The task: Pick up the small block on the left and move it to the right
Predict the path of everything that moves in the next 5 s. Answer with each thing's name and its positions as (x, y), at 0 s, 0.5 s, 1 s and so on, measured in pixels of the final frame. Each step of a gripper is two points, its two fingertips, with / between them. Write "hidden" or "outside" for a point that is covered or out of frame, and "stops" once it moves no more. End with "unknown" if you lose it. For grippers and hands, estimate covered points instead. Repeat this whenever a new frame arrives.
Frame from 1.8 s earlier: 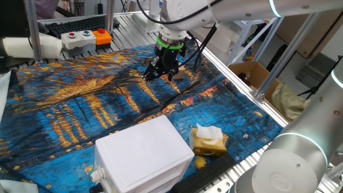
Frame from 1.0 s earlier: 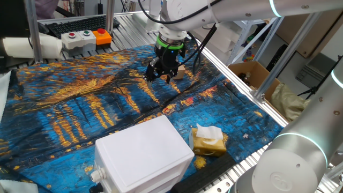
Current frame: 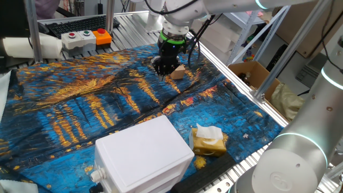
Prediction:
gripper: (160, 81)/(160, 81) (160, 74)/(160, 74) (162, 68)/(162, 68) stops

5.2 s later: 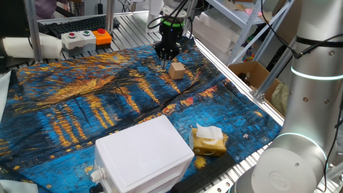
gripper: (163, 66)/(163, 66) (165, 66)/(165, 66) (171, 61)/(171, 61) (175, 59)/(175, 59) (177, 54)/(177, 54) (177, 50)/(177, 50) (177, 51)/(177, 51) (175, 51)/(179, 51) (170, 53)/(182, 52) (166, 53)/(184, 52) (168, 56)/(185, 54)

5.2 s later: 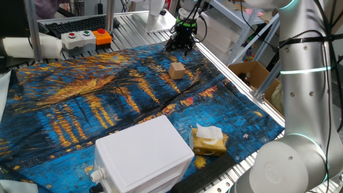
small wooden block: (177, 71) (177, 71) (177, 71) (177, 71) (177, 71) (177, 71) (177, 71) (177, 71) (178, 70) (179, 67) (181, 60)
gripper: (167, 57)/(184, 56) (168, 61)/(185, 60) (169, 64)/(185, 62) (169, 66)/(185, 64) (169, 67)/(185, 66) (169, 70)/(184, 69) (169, 72)/(184, 71) (171, 72)/(181, 72) (172, 73)/(180, 72) (171, 69)/(180, 68) (175, 62)/(184, 61)

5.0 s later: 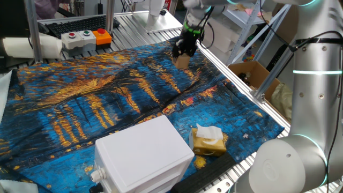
small wooden block: (181, 60) (182, 56) (184, 52) (184, 50) (179, 52) (171, 56) stops
gripper: (175, 62)/(184, 61) (180, 54)/(190, 54) (180, 52)/(190, 52) (176, 52)/(187, 52) (171, 54)/(183, 55) (164, 58)/(177, 59) stops

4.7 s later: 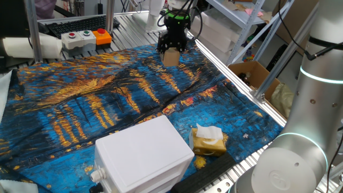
small wooden block: (170, 57) (171, 57) (167, 60) (159, 58) (150, 56) (143, 55) stops
gripper: (163, 59)/(175, 59) (163, 60)/(175, 59) (158, 62)/(170, 62) (151, 60)/(164, 60) (142, 59)/(155, 59) (135, 58)/(149, 59) (136, 58)/(149, 59) (136, 58)/(149, 58) (136, 59)/(149, 58) stops

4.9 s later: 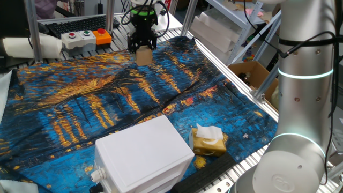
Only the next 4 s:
small wooden block: (144, 55) (136, 59) (126, 61) (118, 62) (115, 74) (114, 94) (114, 100) stops
gripper: (135, 60)/(148, 58) (128, 65)/(141, 63) (118, 65)/(132, 64) (109, 65)/(123, 65) stops

